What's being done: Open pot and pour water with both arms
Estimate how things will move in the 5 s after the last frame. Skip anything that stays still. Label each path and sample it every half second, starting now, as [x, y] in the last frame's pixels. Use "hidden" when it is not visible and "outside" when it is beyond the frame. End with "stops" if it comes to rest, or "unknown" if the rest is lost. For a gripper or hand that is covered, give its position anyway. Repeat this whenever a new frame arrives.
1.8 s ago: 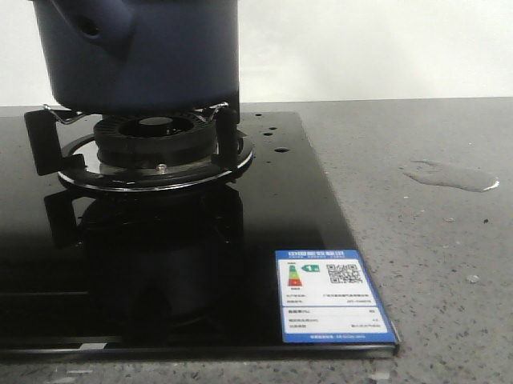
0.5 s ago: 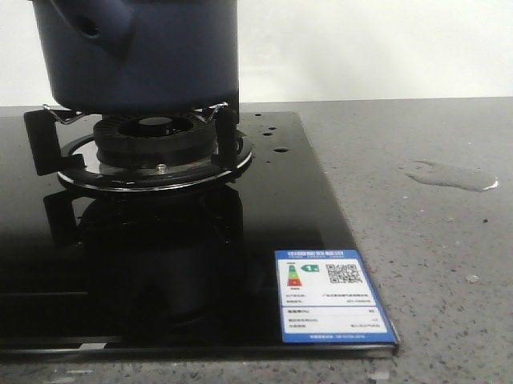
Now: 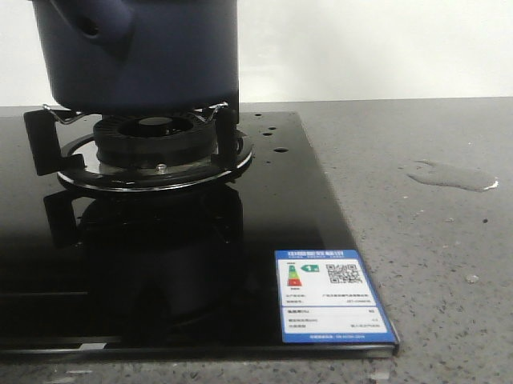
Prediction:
light blue ribbed cup: hidden hidden hidden hidden [497, 77] [496, 81] [492, 102] stops

